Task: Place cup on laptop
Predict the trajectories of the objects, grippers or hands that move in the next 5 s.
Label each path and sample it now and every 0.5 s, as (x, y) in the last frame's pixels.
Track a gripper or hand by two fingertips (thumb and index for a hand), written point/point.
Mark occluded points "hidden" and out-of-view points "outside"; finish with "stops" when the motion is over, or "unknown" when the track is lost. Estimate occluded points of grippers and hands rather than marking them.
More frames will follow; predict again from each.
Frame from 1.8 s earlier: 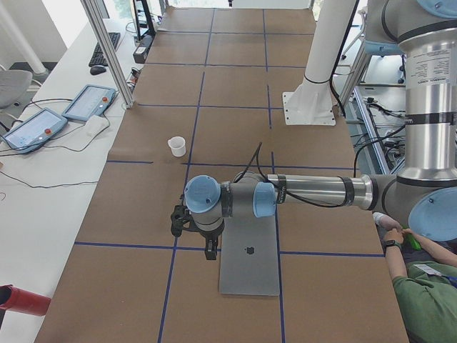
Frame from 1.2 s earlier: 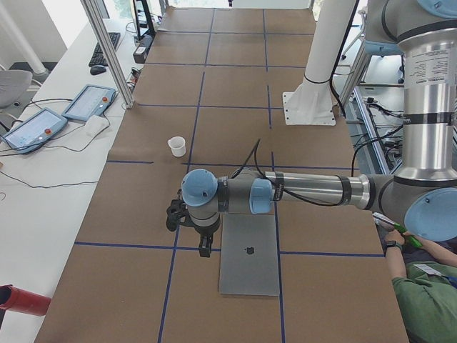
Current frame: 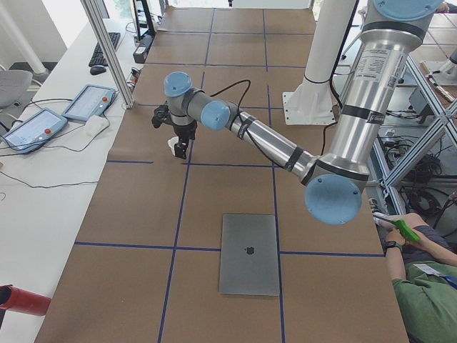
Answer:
white cup: (177, 146) (177, 146) (177, 146) (177, 146) (177, 146) (178, 146) (178, 146) (178, 144) (177, 143) (185, 153) (197, 169)
person's left hand: (399, 231)/(393, 228) (399, 230)/(393, 227) (398, 229)/(392, 226) (398, 229)/(392, 227) (399, 231)/(394, 228) (400, 231)/(395, 228) (402, 232)/(397, 229) (404, 235)/(399, 232) (407, 237)/(402, 234) stops
person's right hand: (410, 230)/(403, 235) (409, 232)/(403, 238) (409, 235)/(402, 240) (409, 236)/(403, 242) (410, 236)/(404, 241) (410, 236)/(404, 241) (411, 236)/(405, 241) (412, 238)/(407, 242) stops
robot's left gripper: (184, 158)/(192, 141) (178, 139)/(184, 124) (164, 136)/(170, 122) (163, 140)/(168, 126) (165, 147)/(170, 133) (168, 149)/(173, 136) (170, 149)/(173, 138) (170, 148)/(172, 142) (169, 145)/(170, 143) (161, 140)/(161, 138) (167, 152)/(168, 149)

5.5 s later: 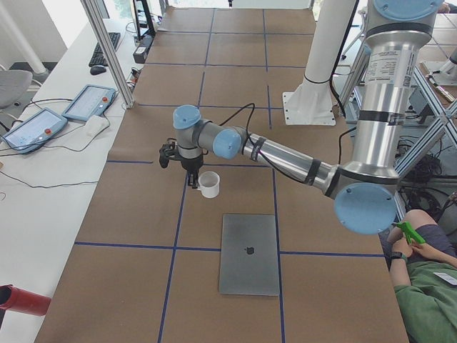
white cup: (209, 184) (232, 217) (241, 242) (243, 248) stops
robot's left gripper: (194, 187)/(194, 184) (217, 220)/(218, 216) (226, 246)/(226, 242) (228, 253)/(228, 249) (227, 251)/(227, 247) (229, 251)/(228, 247) (231, 251)/(231, 246) (231, 255)/(230, 235) (227, 241)/(228, 219) (220, 242)/(224, 219) (215, 241)/(218, 216)

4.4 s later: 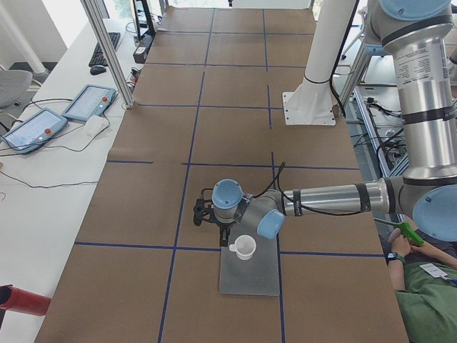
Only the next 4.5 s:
robot's left gripper: (222, 242)/(225, 218) (215, 242)/(218, 217) (222, 245)/(222, 219) (228, 245)/(228, 219) (229, 247)/(229, 220) (222, 249)/(223, 223) (218, 251)/(219, 224) stops

